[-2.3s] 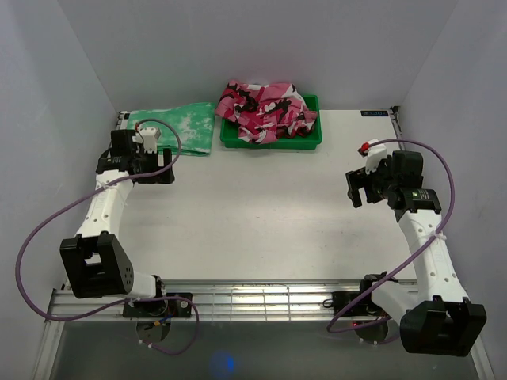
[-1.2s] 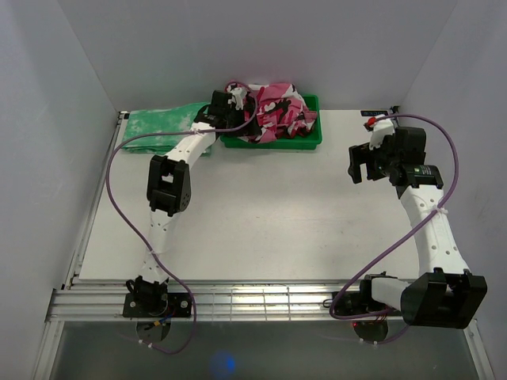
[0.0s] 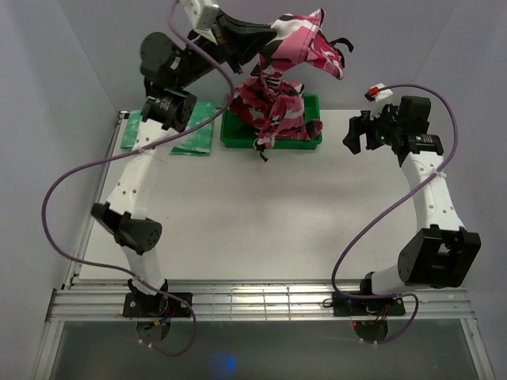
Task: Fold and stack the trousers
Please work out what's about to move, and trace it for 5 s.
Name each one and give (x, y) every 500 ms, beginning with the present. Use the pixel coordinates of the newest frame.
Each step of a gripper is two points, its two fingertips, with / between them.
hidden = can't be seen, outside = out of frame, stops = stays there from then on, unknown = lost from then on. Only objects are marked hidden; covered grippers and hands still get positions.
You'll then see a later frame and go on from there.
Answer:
pink camouflage trousers: (284, 85) (257, 166) (245, 203) (244, 203) (244, 203) (244, 203) (244, 203) (256, 193) (272, 199) (281, 215) (284, 218)
robot's left gripper: (275, 29)/(275, 29) (252, 142)/(252, 142) (240, 157)/(243, 157) (190, 177)/(202, 190) (185, 236)/(189, 257) (190, 235)/(194, 258) (189, 235)/(193, 256) (193, 247)/(193, 247) (192, 232)/(192, 232) (171, 212)/(173, 214) (193, 216)/(198, 234)
robot's right gripper: (344, 141)/(366, 131) (332, 134)/(351, 125) (299, 181)/(312, 167) (273, 178)/(284, 164) (260, 184)/(271, 171) (263, 174)/(279, 168) (259, 163)/(264, 163) (285, 117)/(285, 117) (339, 143)/(339, 143) (315, 190)/(338, 180) (265, 167)/(279, 156)

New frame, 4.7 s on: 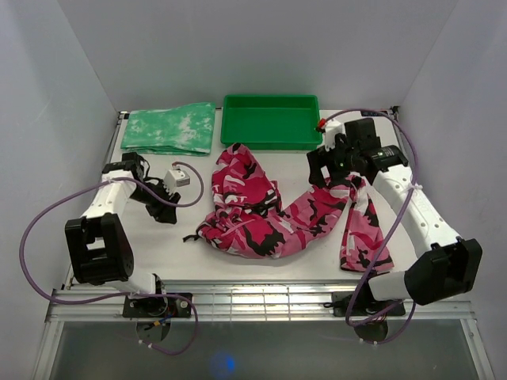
pink camouflage trousers: (284, 218) (284, 218) (285, 214) (276, 211) (276, 207) (264, 214) (261, 215) (264, 212) (255, 215) (251, 217) (250, 217)
robot's left gripper: (172, 214)/(177, 221) (202, 221)/(205, 240) (219, 235)/(219, 240) (194, 221)/(194, 221) (152, 205)/(152, 205) (136, 230)/(136, 230) (136, 168)/(159, 181) (147, 181)/(165, 182) (146, 177)/(146, 177) (125, 185)/(134, 184) (124, 182)/(134, 182)
robot's right gripper: (309, 181)/(329, 169) (258, 169)/(271, 159) (251, 173)/(255, 170) (317, 143)/(318, 143) (380, 160)/(380, 160) (399, 182)/(399, 182) (408, 190)/(408, 190) (403, 193)/(403, 193) (391, 142)/(391, 142) (379, 231)/(386, 208) (388, 148)/(405, 131)

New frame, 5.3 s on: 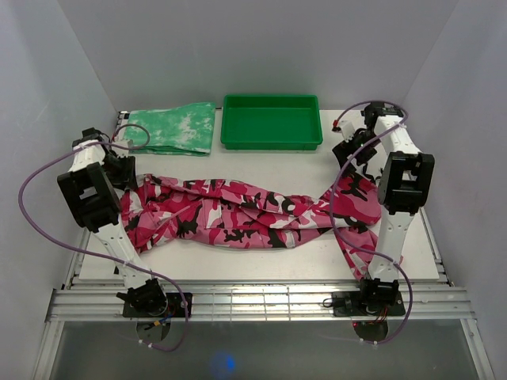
robot's left gripper: (128, 189)/(138, 189) (135, 190)/(140, 189) (135, 186)/(135, 186) (120, 189)/(120, 189) (116, 178)/(127, 178) (158, 170)/(166, 178) (165, 182)/(169, 193) (166, 186)/(166, 186) (159, 162)/(159, 162) (160, 149)/(164, 153) (160, 165)/(170, 182)
robot's right gripper: (344, 178)/(357, 166) (349, 170)/(349, 170) (388, 137)/(388, 137) (402, 208)/(403, 208) (414, 194)/(427, 172) (381, 210)/(387, 189) (367, 212)/(371, 192) (373, 200)/(373, 199) (390, 170)/(390, 170) (374, 171)/(379, 154) (358, 196)/(358, 180)

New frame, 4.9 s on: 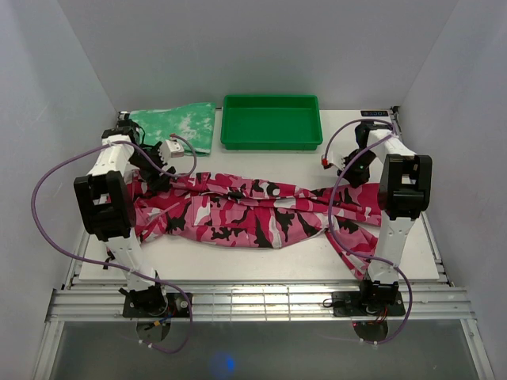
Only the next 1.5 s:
pink camouflage trousers: (250, 211) (251, 208) (253, 195) (254, 190)
robot's left gripper: (163, 173)/(169, 190) (167, 182)/(167, 182) (170, 144)/(170, 144) (153, 145)/(169, 155)
robot's right gripper: (354, 188)/(354, 187) (361, 182)/(361, 182) (361, 153)/(361, 153) (363, 162)/(370, 142)

